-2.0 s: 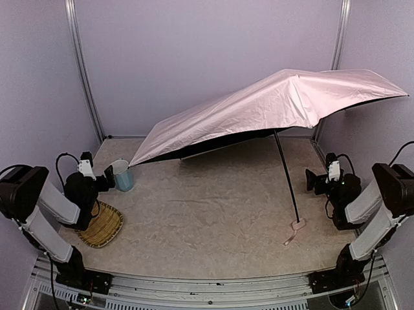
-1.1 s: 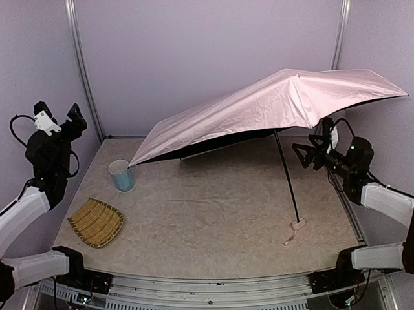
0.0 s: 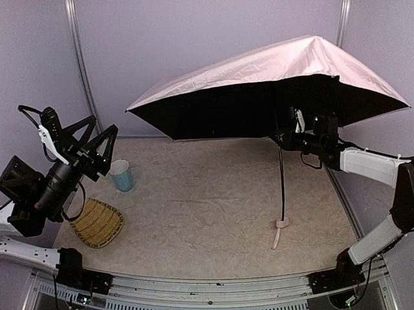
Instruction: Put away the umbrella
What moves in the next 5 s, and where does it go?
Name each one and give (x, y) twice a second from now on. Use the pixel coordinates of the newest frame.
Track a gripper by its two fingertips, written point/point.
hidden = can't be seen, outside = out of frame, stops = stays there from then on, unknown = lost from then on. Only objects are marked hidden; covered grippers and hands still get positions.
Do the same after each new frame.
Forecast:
pink folding umbrella: (274, 98) (259, 69) (242, 51) (225, 55) (224, 62) (232, 71) (234, 75) (234, 79) (233, 85) (230, 92) (228, 91)
robot's left gripper: (97, 117)/(117, 127) (199, 169)/(214, 199) (221, 164)/(231, 185) (235, 179)/(237, 183) (234, 188)/(234, 188) (241, 203)/(242, 203) (242, 205)/(243, 206) (241, 203)/(241, 204) (239, 202)/(240, 202) (236, 199)/(237, 200) (234, 197)/(235, 197)
robot's right gripper: (270, 134)/(271, 134) (252, 117)/(253, 118) (233, 92)/(233, 92) (216, 104)/(216, 104) (221, 95)/(221, 96) (243, 81)/(246, 87) (239, 78)/(241, 83) (238, 82)/(238, 83) (234, 82)/(250, 86) (234, 84)/(241, 83) (230, 87)/(242, 86)

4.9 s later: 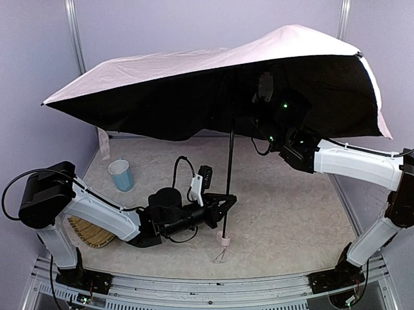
pink folding umbrella: (230, 92) (225, 91) (227, 90) (235, 93) (240, 98) (234, 120) (231, 152) (242, 163) (274, 153) (284, 156) (274, 141)
robot's left gripper: (234, 197)/(235, 198) (232, 195)/(233, 195) (224, 183)/(225, 184) (225, 184)/(226, 184) (224, 183)/(225, 184) (220, 183)/(221, 183) (214, 192)/(215, 193) (214, 194)/(217, 196) (188, 179)/(197, 189) (125, 141)/(137, 139) (136, 129)/(153, 130)
robot's right gripper: (230, 86)/(242, 86) (232, 87)/(237, 87) (223, 91)/(234, 90) (225, 81)/(237, 80) (229, 76)/(240, 76) (224, 78)/(228, 78) (215, 102)/(219, 101) (228, 104)/(232, 103) (286, 83)/(290, 83) (287, 83)/(291, 82) (254, 84)/(258, 83)

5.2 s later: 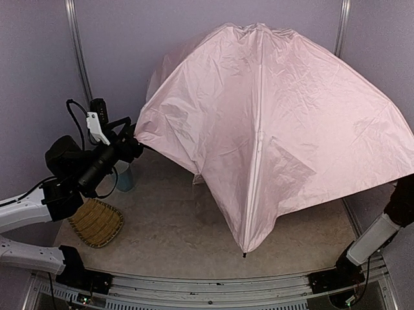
pink folding umbrella: (270, 129) (266, 149) (265, 177) (288, 167) (310, 157) (315, 153) (308, 156) (274, 187) (253, 175) (222, 198) (215, 210)
robot's left gripper: (130, 119)/(148, 121) (138, 123)/(157, 128) (162, 183)/(178, 192) (161, 161)/(178, 172) (148, 160)/(167, 172) (143, 163)/(162, 175) (127, 108)/(144, 114) (203, 146)/(221, 164) (204, 134)/(220, 147) (211, 149)/(222, 160) (210, 192)/(218, 202)
robot's right gripper: (246, 58)/(249, 57) (241, 84)/(245, 83) (234, 166)/(237, 164) (255, 119)/(259, 116) (293, 95)/(297, 92) (309, 96)/(312, 94) (295, 98)/(298, 96) (232, 157)/(233, 154) (212, 159)/(213, 154) (202, 174)/(206, 168) (211, 206)/(213, 202)

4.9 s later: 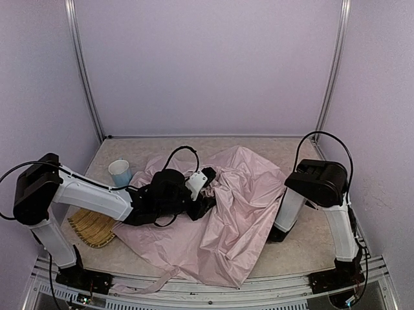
pink folding umbrella: (208, 217) (237, 189) (267, 151) (276, 131) (273, 127) (274, 129) (287, 138) (265, 182) (232, 217) (212, 217) (212, 214)
robot's left gripper: (209, 192)/(218, 202) (201, 162)/(216, 181) (180, 154)/(194, 176) (184, 201)/(190, 227) (212, 210)/(219, 231) (211, 214)/(213, 220) (206, 187)/(206, 187) (216, 157)/(216, 157) (221, 149)/(221, 149) (200, 119)/(217, 130) (176, 104)/(201, 113)
robot's right gripper: (208, 206)/(211, 201) (225, 175)/(227, 172) (251, 139)/(254, 136) (260, 114)/(262, 110) (254, 110)/(255, 106) (253, 111)/(254, 107) (256, 124)/(257, 119) (236, 200)/(235, 194) (230, 236)/(229, 231) (226, 241)/(226, 237) (226, 234)/(227, 230)

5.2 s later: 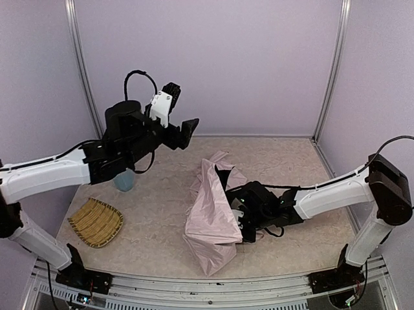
pink folding umbrella: (215, 213) (214, 211) (208, 207) (209, 208) (216, 200) (218, 197) (219, 197) (219, 195) (219, 199) (222, 211) (222, 211)
robot's left gripper: (174, 109)/(198, 121) (205, 215)/(212, 254) (198, 214)/(198, 215) (195, 214)/(195, 215) (211, 172)/(211, 172) (210, 187)/(211, 187) (212, 187)/(212, 187) (211, 183)/(212, 184) (190, 143)/(201, 148) (193, 192)/(199, 214) (209, 221)/(207, 247)
robot's right gripper: (227, 234)/(228, 230) (226, 232)/(227, 228) (222, 241)/(227, 215) (231, 247)/(238, 223) (238, 235)/(242, 220) (232, 222)/(234, 207) (217, 225)/(219, 198) (215, 226)/(215, 210) (219, 230)/(220, 222) (226, 241)/(227, 237) (225, 240)/(226, 237)

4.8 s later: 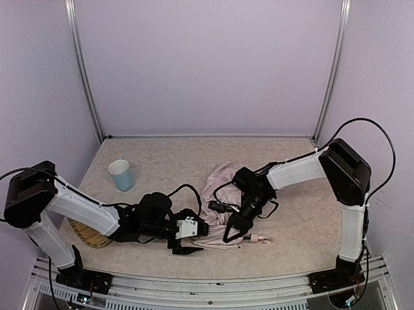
pink folding umbrella: (221, 213) (224, 206) (223, 202) (219, 208) (219, 209) (221, 209) (220, 219) (220, 225) (221, 228) (222, 227) (227, 226)
robot's left gripper: (203, 222)/(202, 248) (215, 218)/(215, 234) (213, 223)/(214, 231) (212, 237)/(212, 242) (214, 238)/(214, 241) (212, 230)/(211, 237) (188, 190)/(190, 211) (198, 224)/(197, 254) (202, 235)/(201, 253) (208, 235)/(208, 245) (212, 240)/(212, 247)
robot's right gripper: (225, 240)/(226, 238) (226, 235)/(227, 232) (237, 219)/(241, 205) (226, 250)/(226, 220) (225, 241)/(224, 217) (223, 234)/(222, 226) (221, 242)/(221, 236) (220, 253)/(220, 250) (220, 250)/(220, 247) (228, 241)/(229, 228) (228, 250)/(230, 221)

